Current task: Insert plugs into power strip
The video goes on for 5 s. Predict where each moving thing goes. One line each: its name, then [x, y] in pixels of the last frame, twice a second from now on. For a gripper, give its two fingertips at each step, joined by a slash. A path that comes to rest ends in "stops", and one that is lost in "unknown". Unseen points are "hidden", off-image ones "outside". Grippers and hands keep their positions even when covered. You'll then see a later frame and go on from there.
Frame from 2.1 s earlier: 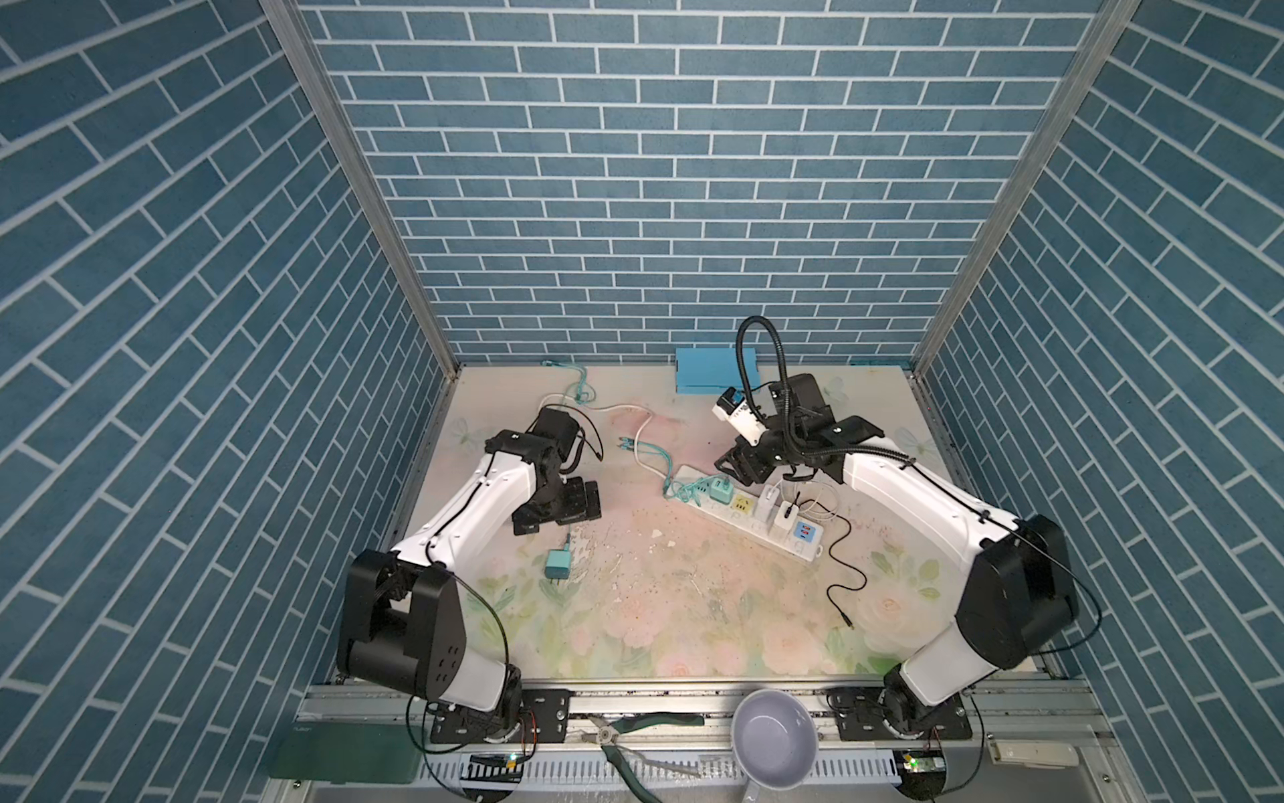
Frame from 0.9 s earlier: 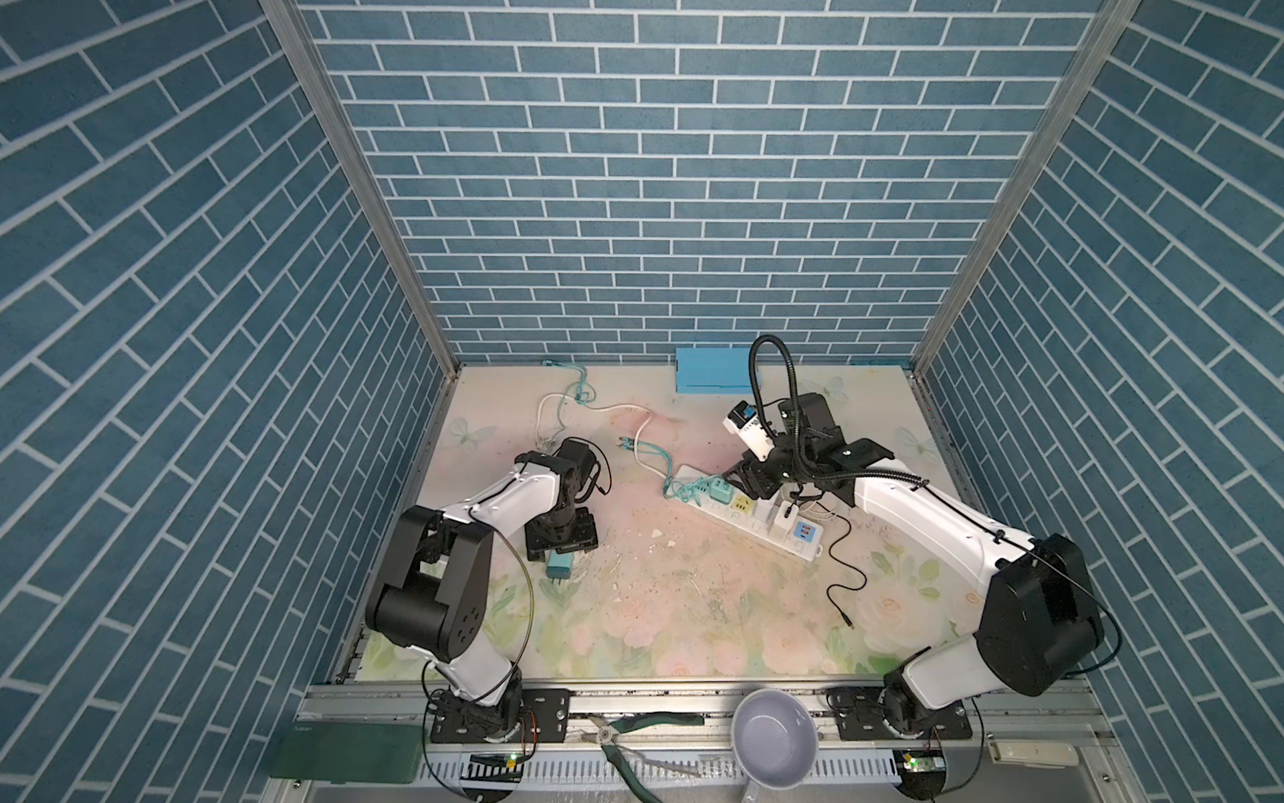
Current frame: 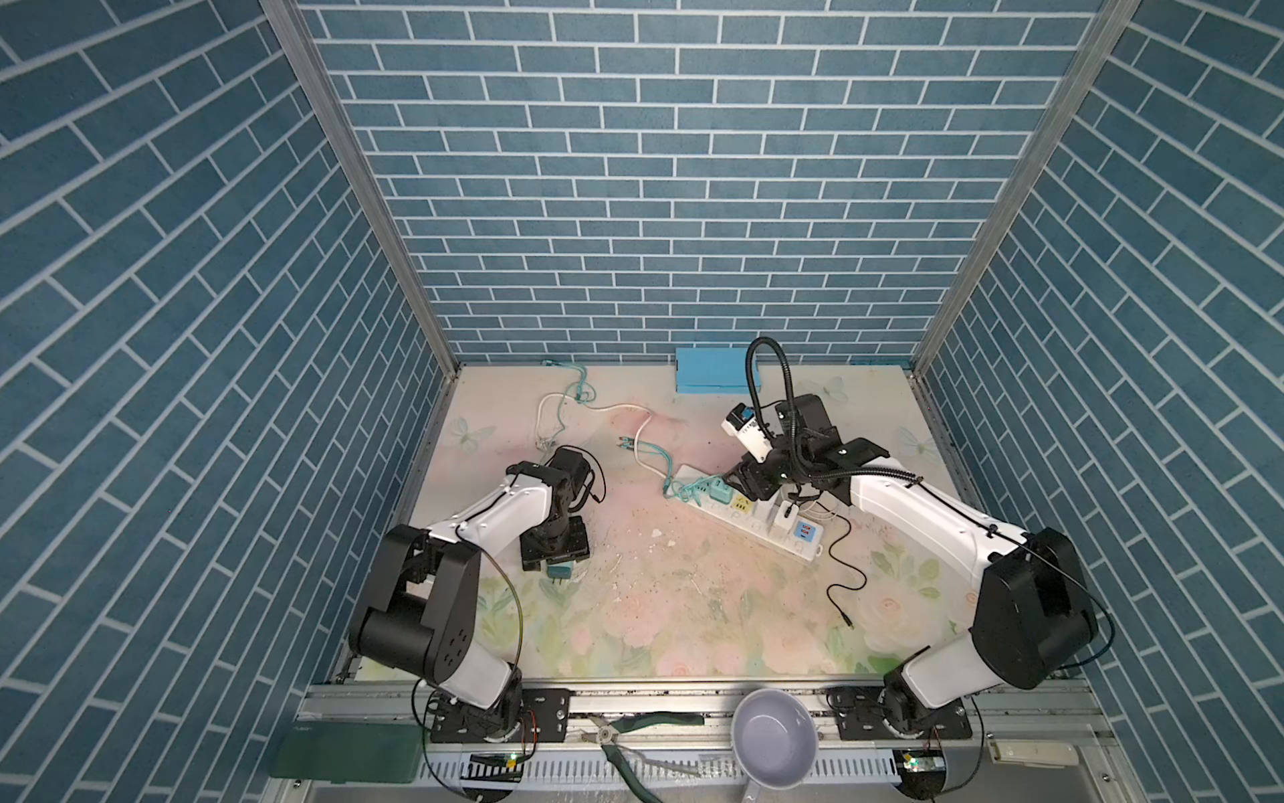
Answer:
teal plug adapter: [560, 564] hidden hidden [566, 568] [626, 456] [640, 460] [636, 460] stops
left gripper: [542, 568]/[578, 562] [542, 578]/[576, 572] [548, 571]/[577, 566] [552, 566]/[578, 562] [614, 454]/[638, 454] [630, 456]/[652, 458] [624, 456]/[648, 458] [620, 461]/[644, 461] stops
right gripper: [724, 480]/[750, 498] [724, 480]/[750, 498] [728, 481]/[750, 498] [730, 482]/[750, 498] [722, 492]/[746, 510] [674, 458]/[698, 466] [640, 469]/[662, 475] [633, 469]/[653, 470] [628, 468]/[646, 466] stops

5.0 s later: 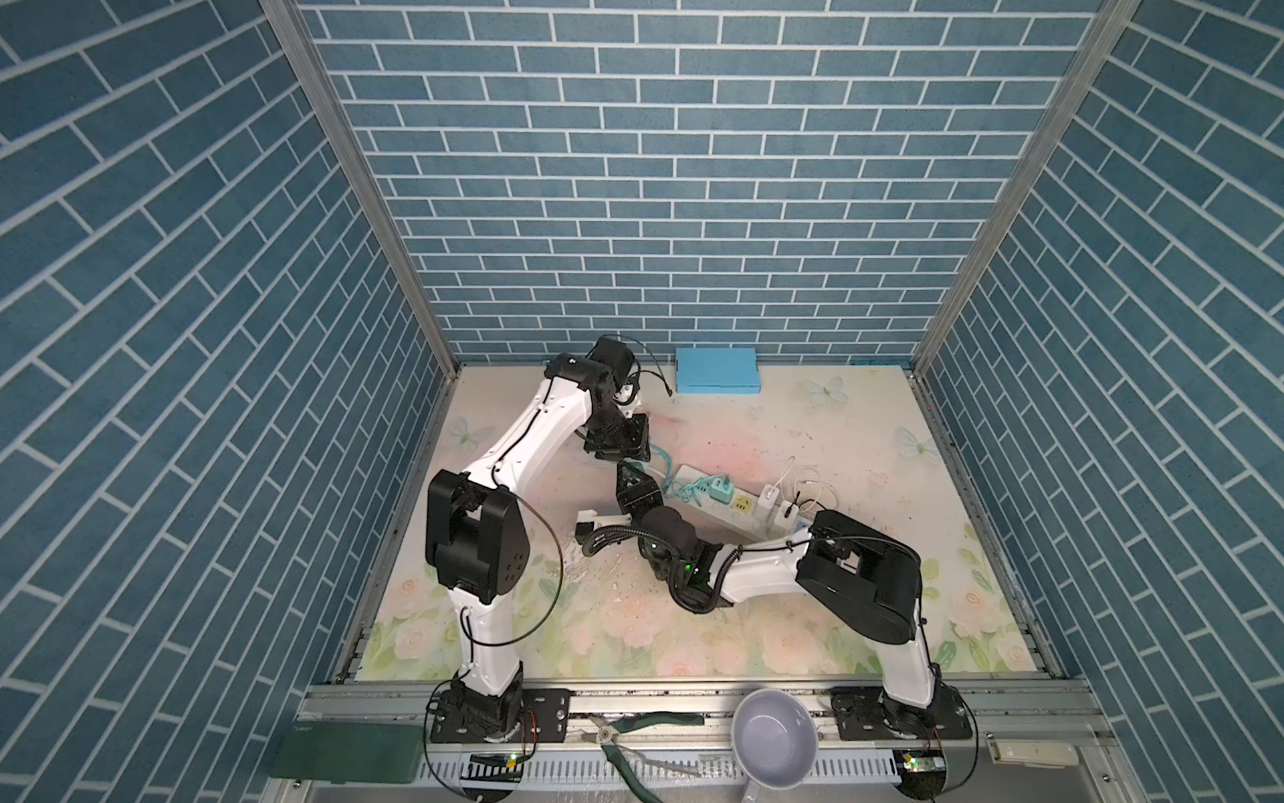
teal plug adapter: [632, 468] [632, 466] [642, 457] [652, 448] hidden hidden hidden hidden hidden [682, 426] [677, 430]
left gripper: [618, 466]/[642, 466] [616, 464]/[644, 462] [599, 442]/[637, 434] [582, 420]/[630, 406] [558, 428]/[604, 414] [618, 520]/[656, 514] [658, 488]/[688, 485] [685, 463]/[710, 459] [653, 469]/[680, 469] [605, 482]/[633, 482] [620, 492]/[638, 482]
right gripper: [620, 466]/[638, 468] [618, 464]/[636, 468] [627, 457]/[646, 461] [636, 450]/[656, 454] [674, 478]/[688, 490] [690, 420]/[704, 436] [700, 399]/[711, 414] [710, 396]/[720, 410] [713, 398]/[723, 412] [683, 412]/[695, 426] [671, 420]/[685, 434]

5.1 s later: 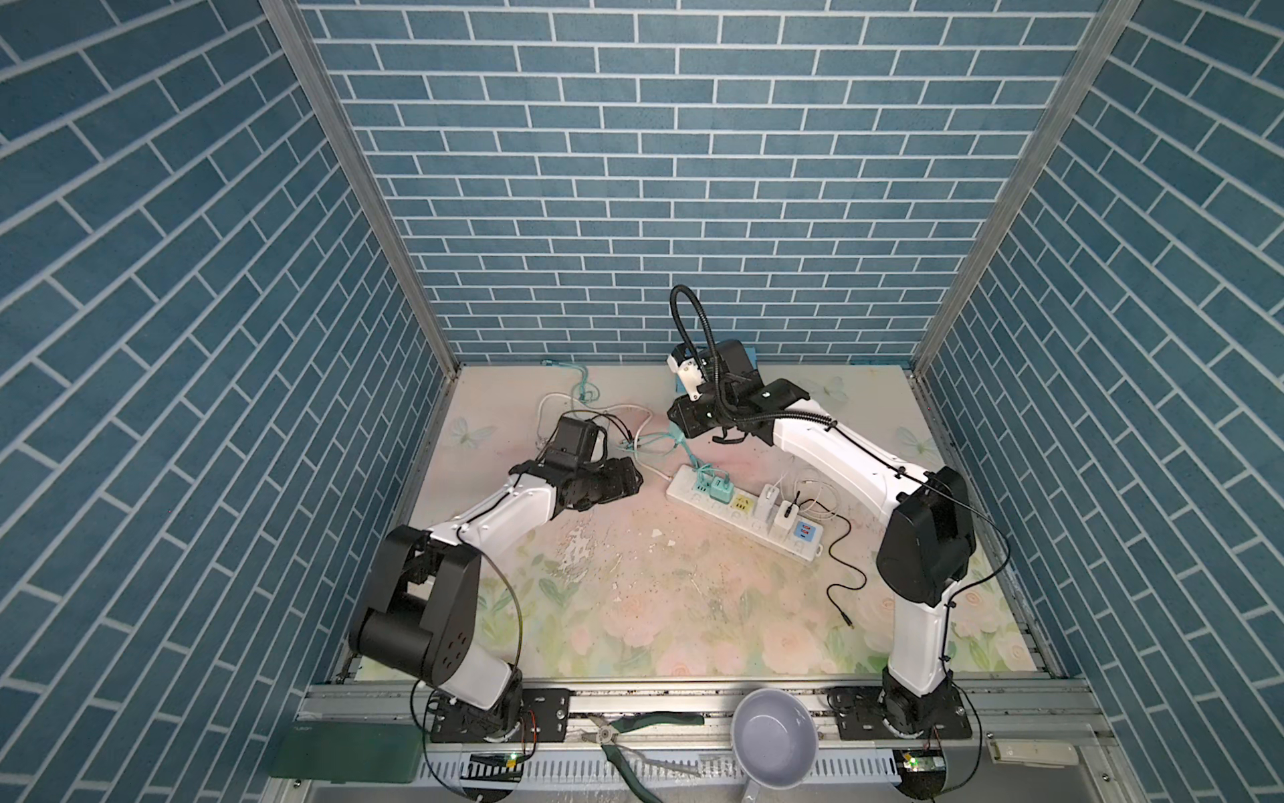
teal plug adapter: [676, 432] [678, 399] [678, 402] [678, 404] [672, 411] [663, 426] [657, 424] [654, 415] [651, 404] [648, 391] [648, 385]
left gripper: [626, 494]/[642, 482] [672, 478]/[686, 464] [670, 460]/[683, 447] [668, 445]/[680, 432] [656, 436]/[667, 426] [630, 448]/[640, 438] [635, 444]/[645, 434] [648, 428]/[657, 416] [648, 415]/[657, 404] [647, 400]/[657, 391] [644, 393]/[654, 388]
right gripper: [670, 422]/[684, 436] [674, 389]/[684, 406] [675, 392]/[684, 408] [676, 394]/[684, 410] [670, 399]/[678, 417] [661, 415]/[669, 431] [655, 412]/[663, 428] [651, 405]/[658, 421] [652, 393]/[658, 410] [652, 381]/[656, 397] [654, 376]/[656, 392]

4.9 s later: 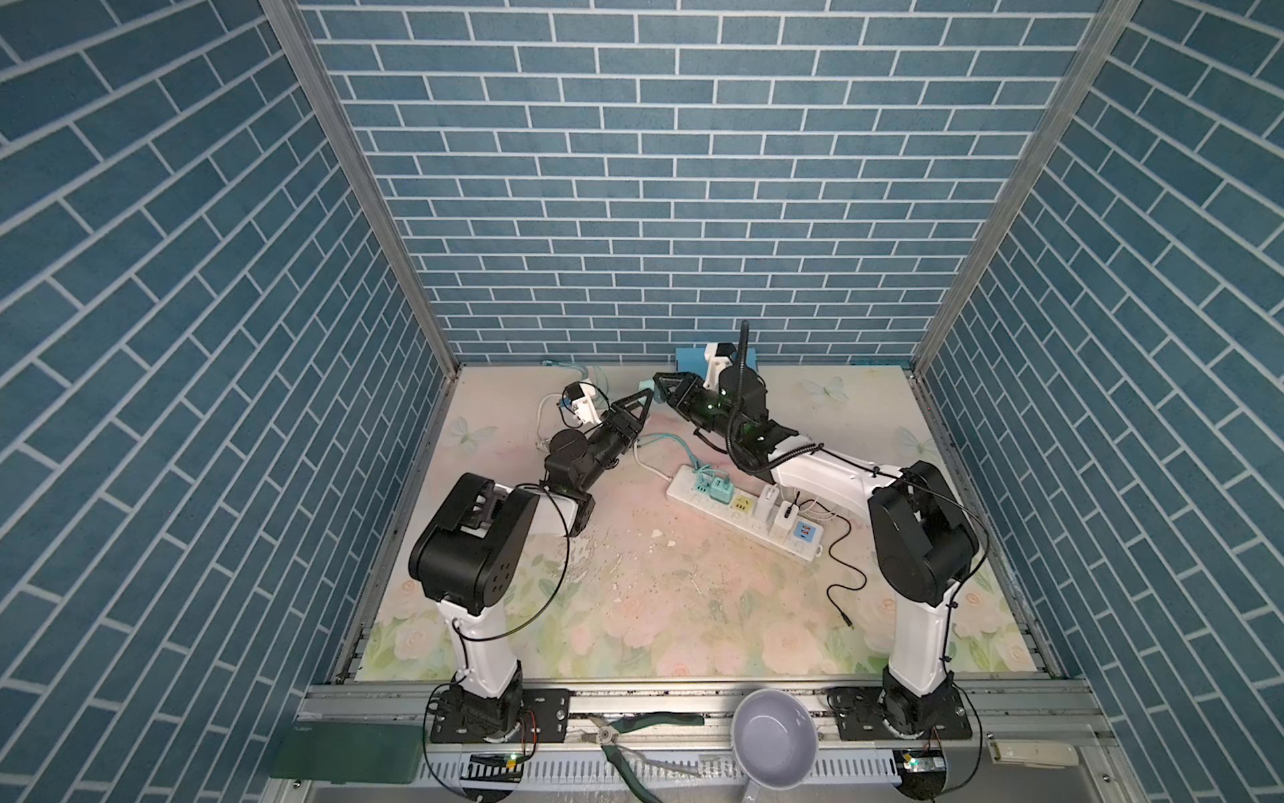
teal plug adapter: [648, 387] [650, 377] [656, 377] [657, 381] [654, 396] [661, 396] [664, 393] [672, 389] [680, 406] stops
left gripper: [644, 395]/[654, 389] [644, 383]/[654, 381] [646, 379]/[656, 381] [653, 377]/[661, 382] [659, 383]/[667, 387] [657, 390]/[665, 396] [658, 389]/[666, 395] [662, 385]/[672, 391] [676, 399]/[684, 408] [676, 399]/[682, 410] [675, 407]/[678, 419]
right gripper: [654, 377]/[656, 393] [656, 369]/[658, 385] [662, 367]/[664, 383] [665, 370]/[667, 386] [666, 380]/[670, 396] [668, 383]/[672, 399] [670, 379]/[674, 397] [676, 375]/[684, 395] [668, 387]/[694, 412] [689, 392]/[710, 414] [717, 400]/[730, 421]

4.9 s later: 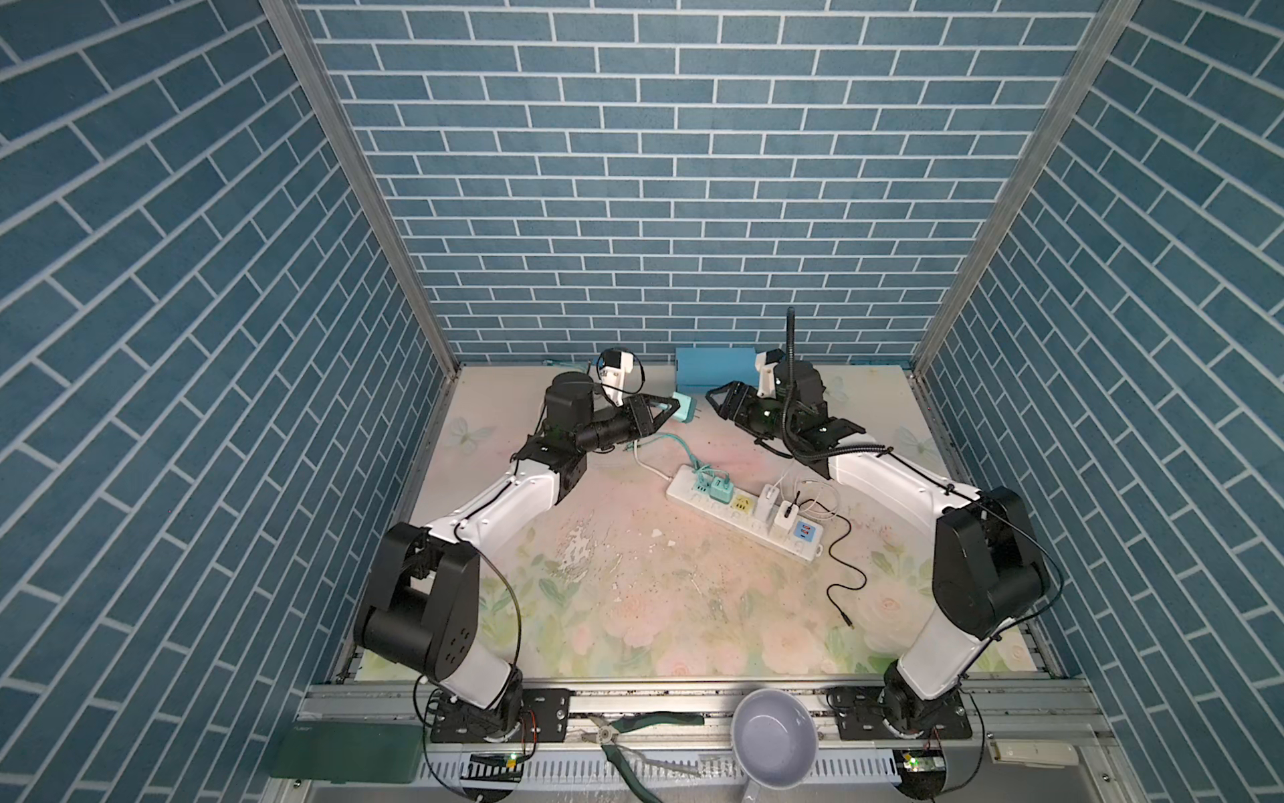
teal plug adapter: [682, 408] [677, 439] [686, 457] [687, 470] [693, 474] [698, 476] [701, 477] [705, 478] [711, 480] [727, 484] [732, 484]
white power strip: [744, 512] [744, 512] [744, 512] [744, 512] [744, 512] [745, 512] [748, 513] [751, 514] [757, 514] [771, 516] [778, 518]
left gripper: [676, 399]/[680, 412] [676, 431]/[674, 445] [690, 449]/[680, 463] [689, 462]/[679, 478] [695, 466]/[685, 480] [699, 468]/[689, 483] [702, 470]/[692, 484] [705, 472]/[695, 486] [711, 474]/[701, 488] [725, 476]/[715, 490] [732, 476]/[722, 492]
right gripper: [706, 395]/[722, 416] [761, 416]/[763, 438] [814, 420]/[810, 442] [827, 433]/[822, 457] [827, 450]/[820, 472] [828, 462]/[819, 484] [830, 469]/[821, 491] stops

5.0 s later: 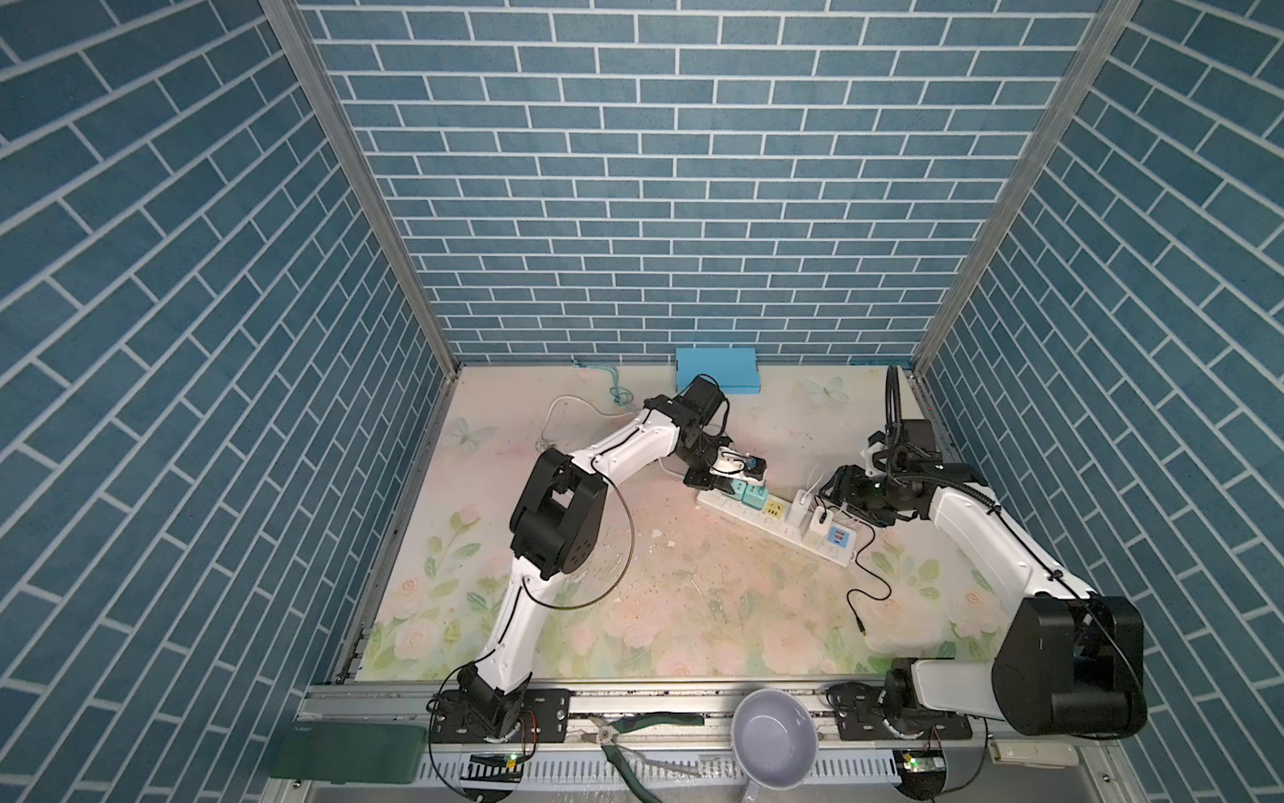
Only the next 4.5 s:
left gripper: [732, 476]/[722, 492] [736, 474]/[726, 490] [734, 477]/[716, 515] [703, 472]/[686, 510] [654, 463]/[649, 497] [532, 475]/[582, 486] [497, 477]/[563, 481] [495, 475]/[561, 477] stops
right gripper: [831, 476]/[821, 498] [831, 474]/[821, 496] [834, 469]/[822, 492] [856, 466]/[844, 493] [880, 458]/[871, 488] [887, 474]/[918, 486] [874, 480]/[925, 488] [859, 481]/[918, 489] stops

